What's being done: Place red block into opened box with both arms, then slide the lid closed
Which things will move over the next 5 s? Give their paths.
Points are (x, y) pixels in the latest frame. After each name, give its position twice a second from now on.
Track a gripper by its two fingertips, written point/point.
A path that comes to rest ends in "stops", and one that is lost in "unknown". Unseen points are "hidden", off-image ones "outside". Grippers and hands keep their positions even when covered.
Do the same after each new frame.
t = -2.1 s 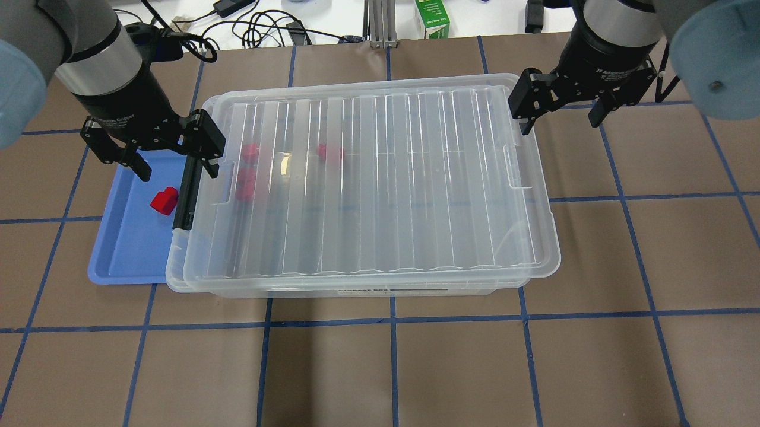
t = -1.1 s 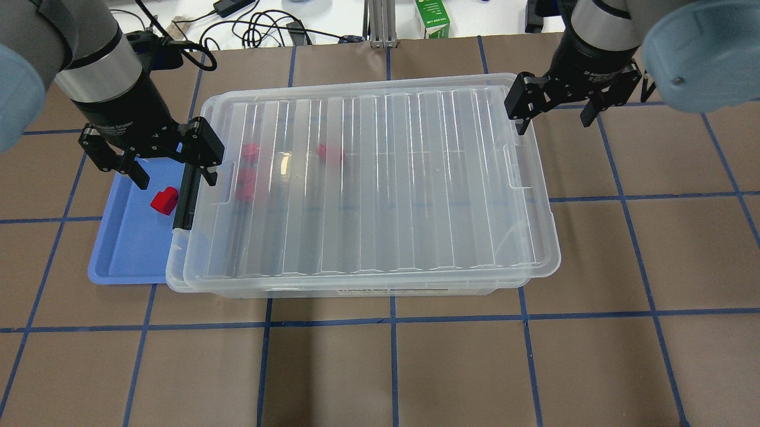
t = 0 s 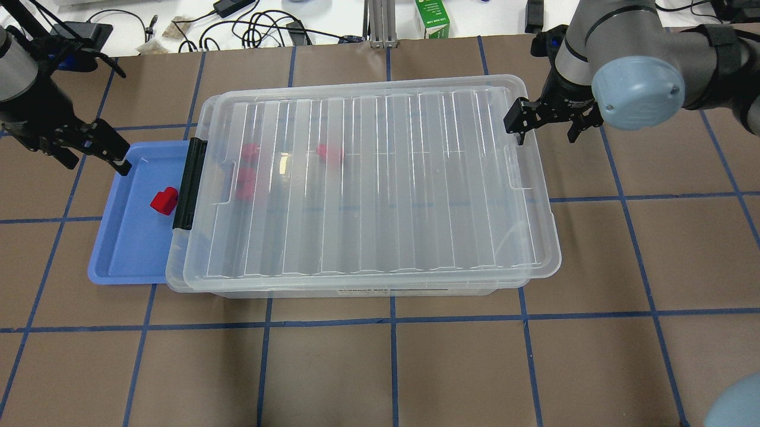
red block: (164, 200) (164, 200) (164, 200) (164, 200) (164, 201) (163, 203) (162, 175) (161, 146) (169, 128) (213, 152) (248, 174)
clear plastic lid: (370, 180) (391, 180) (412, 179) (433, 178) (459, 178) (477, 178) (484, 178) (492, 179) stops
robot's left gripper: (75, 169)/(122, 175) (88, 172)/(128, 179) (112, 176)/(147, 184) (132, 187)/(165, 195) (142, 198)/(173, 205) (155, 208)/(175, 212) (152, 190)/(164, 193) (127, 142)/(141, 145) (172, 135)/(189, 134) (225, 160)/(243, 159) (247, 186)/(264, 184)
robot's right gripper: (521, 142)/(569, 139) (534, 139)/(583, 136) (557, 136)/(606, 132) (584, 134)/(633, 131) (609, 135)/(658, 132) (628, 136)/(678, 133) (637, 137)/(687, 135) (648, 138)/(700, 137) (651, 135)/(704, 134) (663, 112)/(720, 110) (684, 100)/(752, 99)

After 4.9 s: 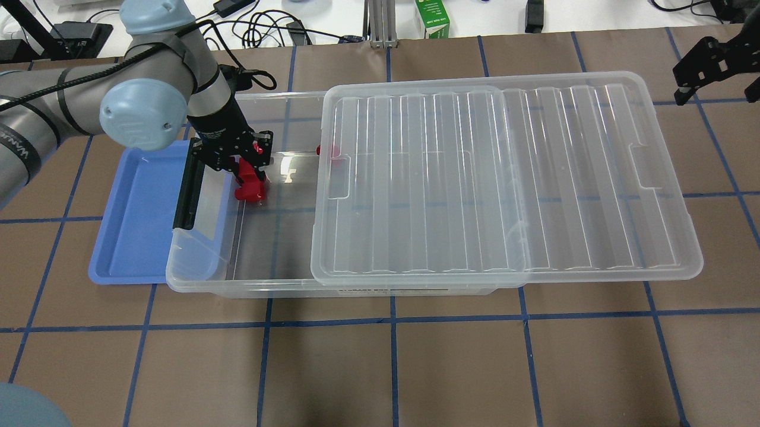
red block: (246, 171) (255, 182) (264, 194) (269, 202) (273, 206) stops
robot's left gripper: (244, 180)/(261, 178) (252, 198)/(269, 196) (262, 206)/(278, 205) (267, 213)/(282, 211) (268, 216)/(284, 215) (252, 206)/(292, 202) (233, 171)/(277, 167) (190, 137)/(244, 135) (169, 141)/(229, 139) (166, 155)/(226, 155) (165, 172)/(226, 171)
robot's right gripper: (680, 100)/(746, 98) (663, 102)/(732, 101) (572, 108)/(640, 111) (531, 115)/(596, 117) (530, 115)/(594, 117) (530, 115)/(595, 116) (531, 114)/(596, 115) (536, 111)/(601, 112) (558, 102)/(624, 101) (611, 94)/(676, 86) (714, 98)/outside

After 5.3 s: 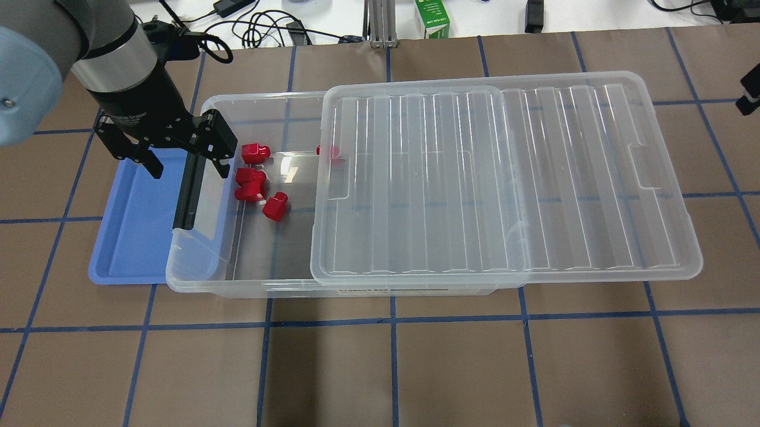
clear plastic lid: (498, 179) (498, 179) (498, 179) (487, 179) (465, 178) (426, 179) (394, 181) (381, 181) (374, 181) (367, 181) (363, 181)
robot's right gripper: (742, 108)/outside (708, 151)/outside (681, 174)/(732, 167) (674, 176)/(726, 172) (652, 170)/(704, 170) (601, 163)/(652, 165) (562, 163)/(613, 163) (538, 163)/(589, 162) (544, 143)/(596, 141) (563, 122)/(624, 121) (550, 129)/(617, 129)

